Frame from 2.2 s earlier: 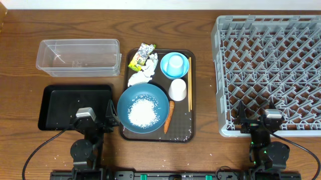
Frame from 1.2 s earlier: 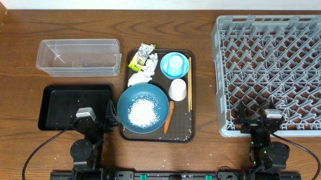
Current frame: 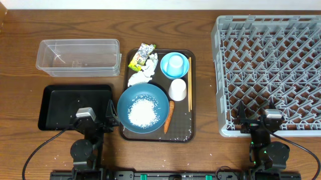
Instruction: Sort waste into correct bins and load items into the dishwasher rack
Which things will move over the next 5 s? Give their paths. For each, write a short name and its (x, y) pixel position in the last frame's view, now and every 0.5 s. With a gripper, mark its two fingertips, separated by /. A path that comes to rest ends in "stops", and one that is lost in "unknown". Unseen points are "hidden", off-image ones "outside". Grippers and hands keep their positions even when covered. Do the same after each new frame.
robot's left gripper: (85, 104)/(110, 101) (85, 104)/(110, 101) (85, 104)/(110, 101) (107, 104)/(122, 102) (109, 106)/(124, 102) (107, 97)/(128, 88) (141, 104)/(165, 105) (147, 105)/(169, 109) (152, 112)/(172, 118) (154, 111)/(172, 116) (156, 111)/(169, 116)

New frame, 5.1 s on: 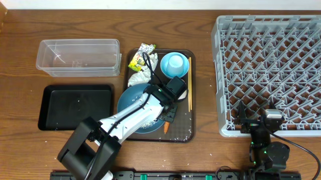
large blue plate: (143, 108) (143, 108) (142, 106) (145, 102) (136, 94) (104, 86) (93, 87) (88, 90) (84, 89) (89, 89) (88, 88)
white rice: (143, 112) (143, 112) (142, 111) (145, 109) (136, 102) (105, 98) (94, 98) (88, 102) (83, 101) (86, 103) (86, 104)
robot's left gripper: (156, 111)/(169, 115) (158, 112)/(168, 115) (164, 116)/(165, 116) (168, 108)/(168, 108) (158, 95)/(159, 95) (126, 80)/(127, 80) (104, 72)/(105, 72) (93, 74)/(94, 74) (83, 72)/(83, 72) (87, 74)/(87, 74) (87, 72)/(87, 72)

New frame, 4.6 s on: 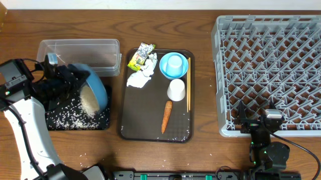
large blue plate: (90, 89) (87, 88) (83, 86) (80, 87) (77, 87) (79, 88) (79, 90) (79, 91) (81, 91) (98, 102) (123, 98)
white rice: (87, 103) (86, 105) (85, 111) stops
robot's left gripper: (88, 73)/(88, 72) (85, 73)/(85, 73) (78, 74)/(78, 73) (73, 74)/(73, 74) (71, 73)/(71, 73) (68, 74)/(68, 74) (70, 75)/(70, 75) (70, 78)/(70, 77) (75, 79)/(75, 79) (105, 93)/(106, 92) (142, 93)/(143, 93)

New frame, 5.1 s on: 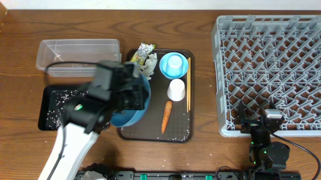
large blue plate: (128, 96) (133, 96) (139, 98) (144, 101) stops
orange carrot: (167, 116) (167, 116) (167, 116) (169, 119) (173, 126) (174, 132) (175, 134) (175, 134) (175, 134) (169, 123) (162, 111)
robot's left gripper: (148, 93)/(149, 93) (159, 96)/(159, 96) (160, 97)/(161, 98) (161, 97)/(168, 98) (170, 118)/(180, 122) (168, 122)/(180, 135) (168, 129)/(178, 141) (173, 132)/(181, 144) (171, 129)/(177, 139) (175, 129)/(176, 132) (162, 103)/(165, 105)

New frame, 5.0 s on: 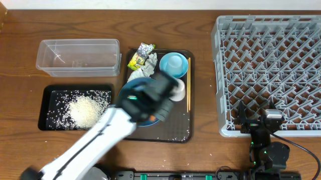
orange carrot: (161, 110) (94, 103) (78, 110) (81, 110) (84, 111) (84, 111) (84, 111) (84, 111) (84, 111) (84, 111) hidden
crumpled white tissue: (150, 64) (150, 64) (150, 64) (150, 64) (150, 64) (150, 64) (150, 64) (150, 64) (150, 64) (150, 62) (149, 53)
robot's left gripper: (157, 100)/(161, 101) (81, 98)/(84, 96) (73, 108)/(76, 105) (69, 114)/(82, 97) (69, 102)/(83, 84) (112, 85)/(132, 80) (143, 93)/(159, 93) (152, 94)/(163, 95) (143, 60)/(157, 60) (139, 54)/(156, 54) (142, 63)/(153, 64)

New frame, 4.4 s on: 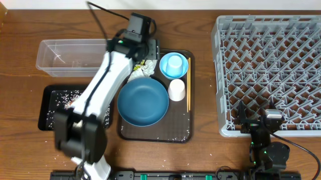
crumpled white tissue: (150, 64) (149, 55) (148, 46) (147, 37) (100, 40) (99, 64) stops
yellow and silver wrapper: (140, 57) (141, 57) (141, 57) (141, 57) (141, 57) (141, 57) (141, 57) (141, 57) (141, 57) (144, 58) (119, 52)
robot's left gripper: (138, 49)/(156, 49) (140, 62)/(156, 62) (147, 64)/(148, 64) (132, 39)/(133, 39) (71, 46)/(92, 34) (124, 37)/(145, 34) (136, 49)/(155, 49) (145, 48)/(161, 49) (145, 52)/(161, 53) (153, 51)/(153, 51) (125, 23)/(126, 23)

